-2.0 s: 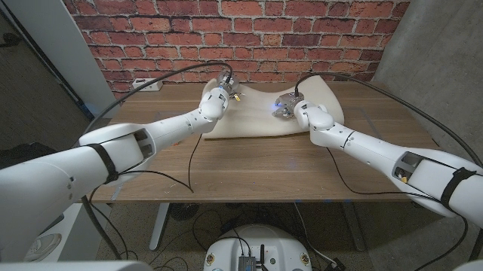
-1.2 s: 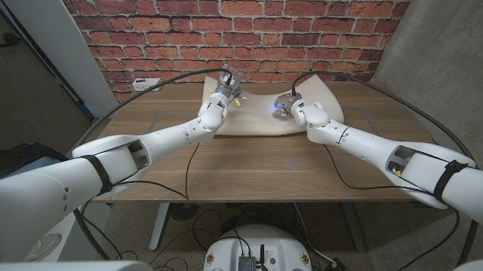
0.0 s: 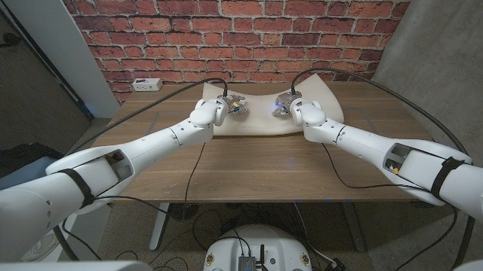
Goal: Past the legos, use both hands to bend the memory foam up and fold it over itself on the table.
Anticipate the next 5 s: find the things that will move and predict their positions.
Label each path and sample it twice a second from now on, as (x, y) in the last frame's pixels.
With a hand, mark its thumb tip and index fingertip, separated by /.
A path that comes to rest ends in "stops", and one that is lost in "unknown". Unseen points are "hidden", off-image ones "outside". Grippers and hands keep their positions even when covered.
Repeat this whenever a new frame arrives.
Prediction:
right robot hand: (272, 114)/(275, 103) (272, 114)/(276, 103) (272, 114)/(276, 103) (274, 112)/(279, 102) (277, 110)/(283, 99) (282, 106)/(288, 96) (289, 109)/(296, 97) (298, 114)/(303, 100) (306, 119)/(310, 104) (315, 125)/(317, 107) (322, 121)/(330, 105)

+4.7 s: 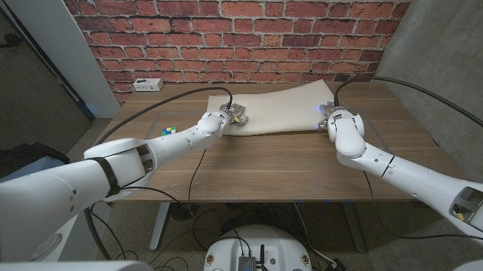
cream memory foam sheet: (275, 111) (278, 109) (284, 104) stops
right robot hand: (318, 126)/(320, 108) (324, 119)/(335, 104) (329, 109)/(350, 100) (328, 99)/(348, 104) (328, 95)/(342, 105) (323, 96)/(345, 98) (331, 97)/(355, 101) (341, 98)/(365, 104) (337, 99)/(358, 107) (328, 99)/(348, 108) (324, 100)/(344, 110)

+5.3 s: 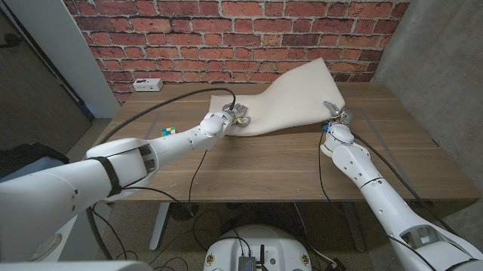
cream memory foam sheet: (284, 102) (285, 101) (282, 98) (277, 97) (272, 97) (267, 97) (263, 98) (259, 100) (256, 101) (254, 101) (252, 102)
right robot hand: (325, 102)/(344, 109) (329, 98)/(348, 102) (324, 87)/(337, 84) (314, 81)/(324, 75) (304, 77)/(310, 66) (292, 76)/(296, 63) (281, 77)/(284, 62) (273, 79)/(276, 64) (265, 82)/(269, 68) (259, 85)/(264, 71) (253, 87)/(260, 74)

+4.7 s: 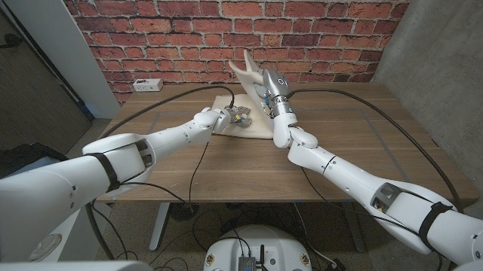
cream memory foam sheet: (253, 102) (252, 103) (249, 105) (247, 107) (245, 108) (243, 110) stops
left robot hand: (251, 120)/(250, 111) (250, 120)/(249, 111) (249, 120)/(248, 111) (248, 121)/(246, 112) (246, 122)/(243, 112) (244, 121)/(241, 112) (244, 120)/(241, 110) (244, 119)/(241, 109) (249, 114)/(244, 108) (247, 117)/(243, 109) (244, 122)/(239, 113)
right robot hand: (256, 86)/(262, 72) (251, 87)/(258, 75) (246, 90)/(255, 77) (244, 92)/(253, 79) stops

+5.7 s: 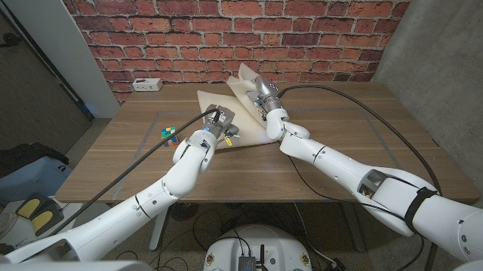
left robot hand: (238, 129)/(232, 119) (231, 135)/(224, 123) (227, 136)/(221, 125) (225, 136)/(220, 126) (225, 136)/(221, 126) (226, 136)/(221, 126) (226, 136)/(221, 126) (225, 137)/(221, 126) (224, 137)/(219, 126) (223, 138)/(216, 126) (222, 137)/(214, 124)
right robot hand: (247, 93)/(254, 80) (249, 89)/(257, 76) (245, 88)/(255, 76) (239, 89)/(249, 76) (230, 91)/(241, 77) (223, 96)/(234, 81) (220, 101)/(231, 86) (219, 107)/(229, 92) (220, 113)/(228, 96) (222, 117)/(228, 101) (223, 120)/(227, 104)

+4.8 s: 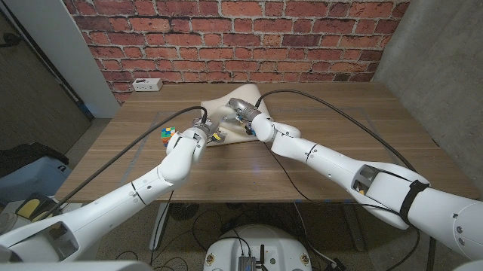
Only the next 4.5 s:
left robot hand: (222, 138)/(214, 124) (222, 135)/(215, 123) (216, 122)/(208, 111) (210, 110)/(201, 98) (208, 104)/(197, 93) (212, 108)/(200, 99) (216, 112)/(205, 105) (217, 114)/(209, 107) (217, 114)/(212, 108) (217, 114)/(215, 109)
right robot hand: (223, 119)/(228, 102) (224, 121)/(226, 106) (224, 123)/(225, 109) (224, 125)/(224, 111) (224, 127)/(223, 113) (223, 127)/(222, 114) (223, 128)/(221, 115) stops

